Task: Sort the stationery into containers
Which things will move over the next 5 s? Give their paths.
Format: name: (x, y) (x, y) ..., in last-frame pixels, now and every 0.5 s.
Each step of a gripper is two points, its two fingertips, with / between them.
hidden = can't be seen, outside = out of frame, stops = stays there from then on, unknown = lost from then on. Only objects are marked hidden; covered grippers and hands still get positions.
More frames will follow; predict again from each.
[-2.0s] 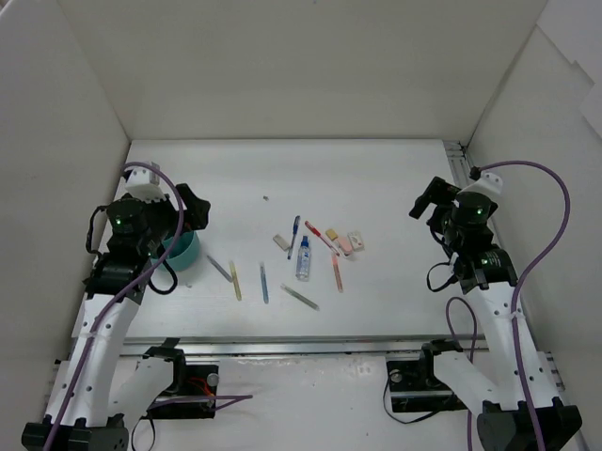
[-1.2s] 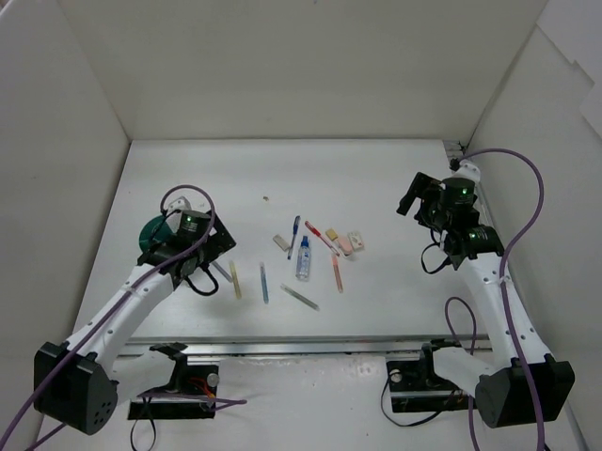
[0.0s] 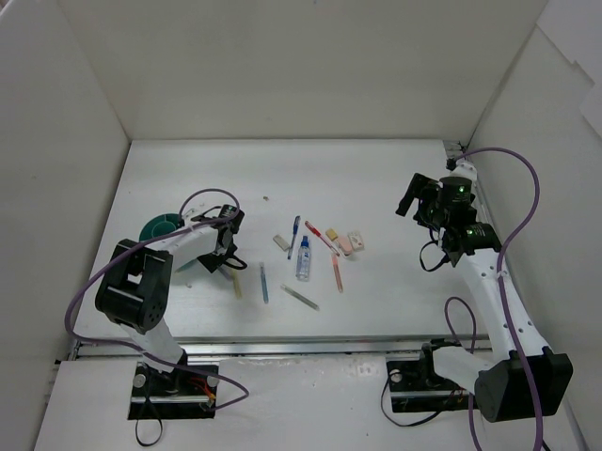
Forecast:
purple highlighter: (219, 268) (219, 267) (212, 251) (193, 205) hidden hidden hidden hidden hidden hidden (152, 248)
yellow highlighter: (235, 280) (243, 277) (263, 273) (270, 273) stops
blue highlighter: (263, 283) (263, 283) (270, 282) (278, 281) stops
robot's left gripper: (214, 265)/(222, 257) (215, 264)/(216, 264) (222, 254)/(223, 254) (201, 212)/(202, 212) (143, 217)/(144, 217) (136, 240)/(137, 239) (136, 237)/(136, 237) (135, 233)/(135, 233) (140, 238)/(141, 237) (137, 241)/(144, 233) (211, 199)/(243, 194)

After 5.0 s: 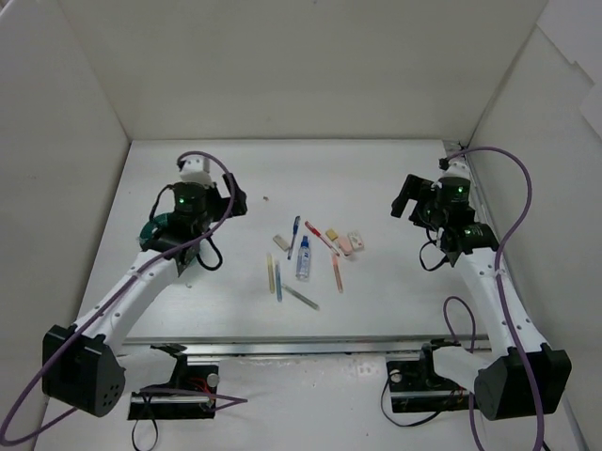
yellow highlighter: (270, 272) (270, 272) (270, 272) (270, 272) (266, 272) (255, 270) hidden hidden hidden hidden hidden
robot's left gripper: (211, 199)/(243, 194) (252, 243)/(282, 243) (254, 257)/(277, 255) (255, 256)/(268, 254) (265, 258)/(267, 258) (251, 247)/(252, 247) (165, 215)/(166, 214) (122, 225)/(123, 224) (129, 232)/(130, 231) (126, 247)/(139, 227) (172, 217)/(203, 201)
robot's right gripper: (394, 203)/(425, 213) (382, 213)/(412, 224) (383, 217)/(412, 227) (383, 218)/(412, 229) (386, 220)/(416, 231) (385, 220)/(415, 230) (374, 192)/(402, 199) (373, 189)/(402, 195) (376, 191)/(405, 197) (377, 190)/(407, 196) (374, 198)/(403, 204)

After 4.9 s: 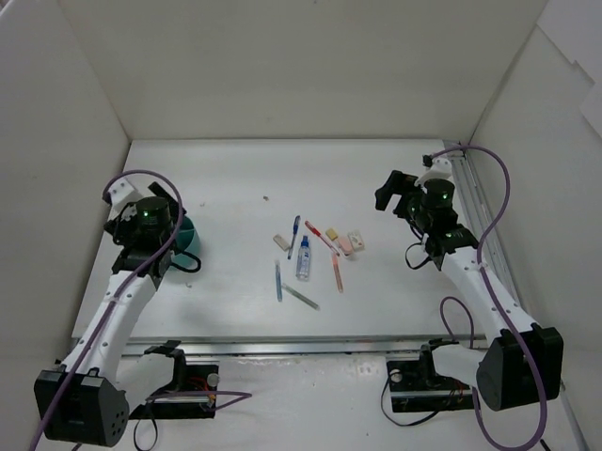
blue highlighter: (278, 281) (278, 281) (278, 281) (276, 281) (251, 265) hidden hidden hidden hidden hidden hidden
robot's left gripper: (140, 227)/(168, 203) (230, 234)/(262, 229) (254, 260)/(282, 259) (274, 268)/(280, 268) (257, 257)/(258, 257) (156, 226)/(157, 225) (129, 235)/(130, 234) (128, 236)/(129, 235) (133, 236)/(133, 235) (136, 248)/(142, 238) (151, 232)/(176, 204)
robot's right gripper: (376, 192)/(406, 198) (369, 211)/(397, 220) (370, 214)/(398, 224) (372, 216)/(400, 226) (374, 216)/(402, 226) (376, 213)/(405, 222) (379, 211)/(408, 220) (382, 212)/(412, 221) stops

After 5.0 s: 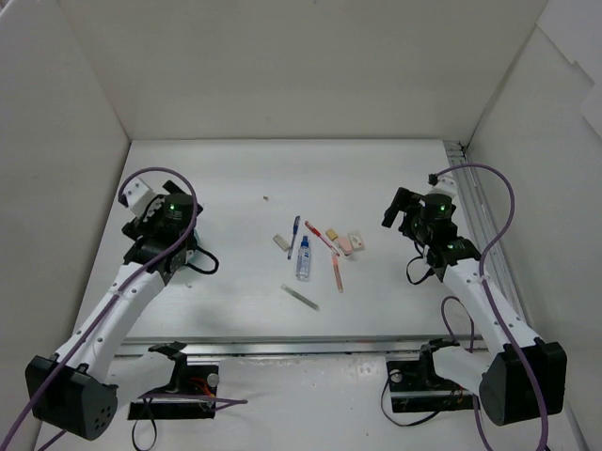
green highlighter: (300, 297) (300, 297) (300, 297) (300, 297) (297, 299) hidden hidden (155, 238) stops
robot's left gripper: (157, 229)/(183, 203) (250, 272)/(280, 259) (277, 293)/(302, 276) (279, 298)/(295, 284) (290, 293)/(291, 292) (241, 255)/(242, 254) (156, 240)/(156, 239) (145, 237)/(146, 236) (145, 237)/(146, 236) (145, 243)/(146, 242) (141, 237)/(142, 236)
robot's right gripper: (387, 212)/(417, 222) (403, 232)/(431, 250) (401, 243)/(428, 262) (402, 244)/(428, 263) (401, 245)/(428, 264) (404, 244)/(431, 263) (405, 243)/(433, 260) stops

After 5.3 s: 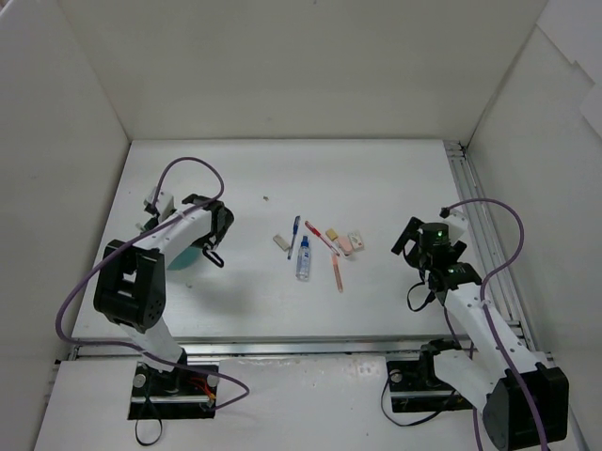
green highlighter: (154, 235) hidden hidden hidden (158, 250) (158, 250) (158, 250) (158, 250) (158, 250) hidden hidden
orange highlighter: (337, 272) (337, 272) (337, 272) (337, 272) (337, 272) (337, 272) (328, 276) (316, 276) (258, 242) hidden hidden
robot's left gripper: (145, 233)/(145, 232) (148, 248)/(151, 243) (153, 238)/(172, 206) (270, 215)/(303, 214) (316, 251)/(345, 260) (319, 254)/(344, 261) (326, 259)/(331, 261) (327, 259)/(328, 259) (257, 194)/(258, 194) (156, 224)/(157, 223) (135, 245)/(136, 244)
robot's right gripper: (401, 243)/(429, 259) (400, 243)/(429, 258) (400, 240)/(429, 256) (396, 241)/(425, 256) (411, 247)/(440, 265) (411, 248)/(439, 266) (409, 250)/(438, 268) (408, 250)/(437, 268) (410, 245)/(439, 263) (405, 245)/(434, 262) (405, 244)/(434, 260)

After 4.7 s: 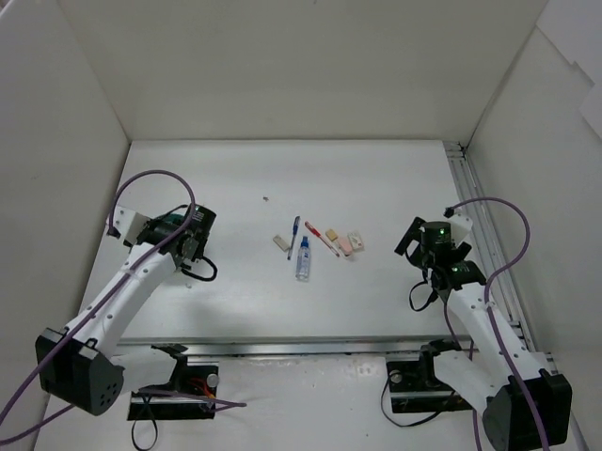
robot's left gripper: (143, 236)/(144, 235) (131, 240)/(131, 239) (128, 239)/(128, 238) (134, 247)/(136, 241) (142, 245)/(157, 211) (214, 187)/(249, 182) (262, 201)/(290, 206) (277, 209)/(303, 218) (278, 218)/(297, 225) (287, 225)/(299, 229) (294, 221)/(295, 222)
robot's right gripper: (405, 245)/(434, 261) (404, 244)/(434, 260) (403, 245)/(433, 261) (403, 245)/(433, 260) (399, 242)/(429, 256) (367, 238)/(398, 241) (359, 216)/(390, 220) (372, 215)/(403, 225) (378, 218)/(409, 229) (380, 221)/(411, 232) (382, 224)/(413, 235)

